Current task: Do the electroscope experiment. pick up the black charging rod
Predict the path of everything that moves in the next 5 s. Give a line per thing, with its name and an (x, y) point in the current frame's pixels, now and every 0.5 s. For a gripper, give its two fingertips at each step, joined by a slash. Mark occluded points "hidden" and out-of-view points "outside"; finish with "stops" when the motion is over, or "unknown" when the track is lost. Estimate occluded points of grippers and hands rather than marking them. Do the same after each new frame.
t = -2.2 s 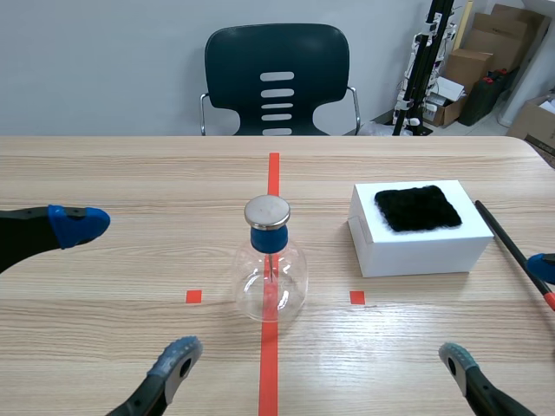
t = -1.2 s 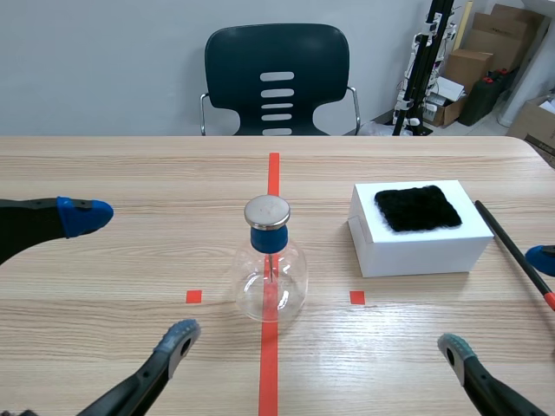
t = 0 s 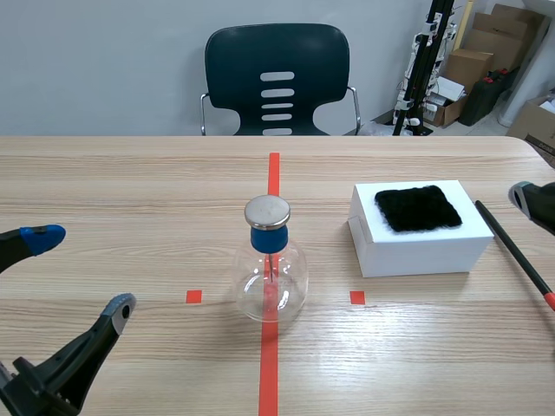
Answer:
robot's left gripper: (64, 240)/(126, 296) (53, 246)/(112, 288) (60, 231)/(115, 268) (99, 253)/(145, 305) (116, 262)/(158, 322) (113, 279)/(153, 341) stops
robot's right gripper: (523, 201)/outside (552, 221)/outside (545, 258)/outside (515, 282)/outside (524, 265)/outside (537, 282)/outside (539, 308)/outside (520, 307)/outside (516, 314)/outside (514, 311)/outside (511, 314)/outside

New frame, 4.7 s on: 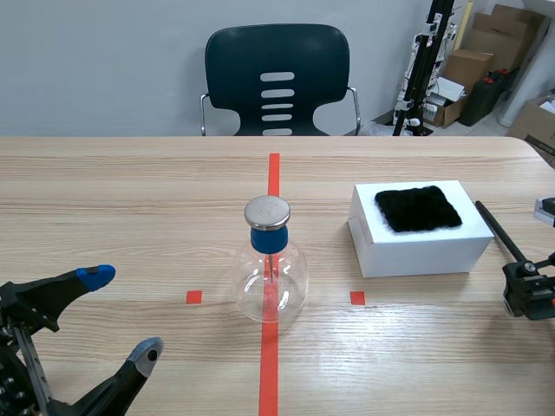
black charging rod with red handle: (519, 260) (519, 260) (519, 260) (519, 260) (519, 260) (519, 259) (520, 253) (526, 236) (538, 179) (496, 158) (455, 137)
robot's right gripper: (514, 311)/outside (511, 317)/outside (512, 309)/outside (529, 309)/outside (540, 309)/outside (546, 309)/(553, 309) (545, 300)/(553, 300) outside outside outside outside

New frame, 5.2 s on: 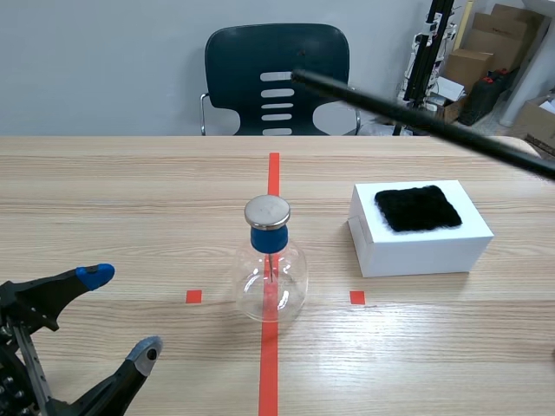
black charging rod with red handle: (439, 129) (424, 224) (409, 320) (397, 352) (390, 363) stops

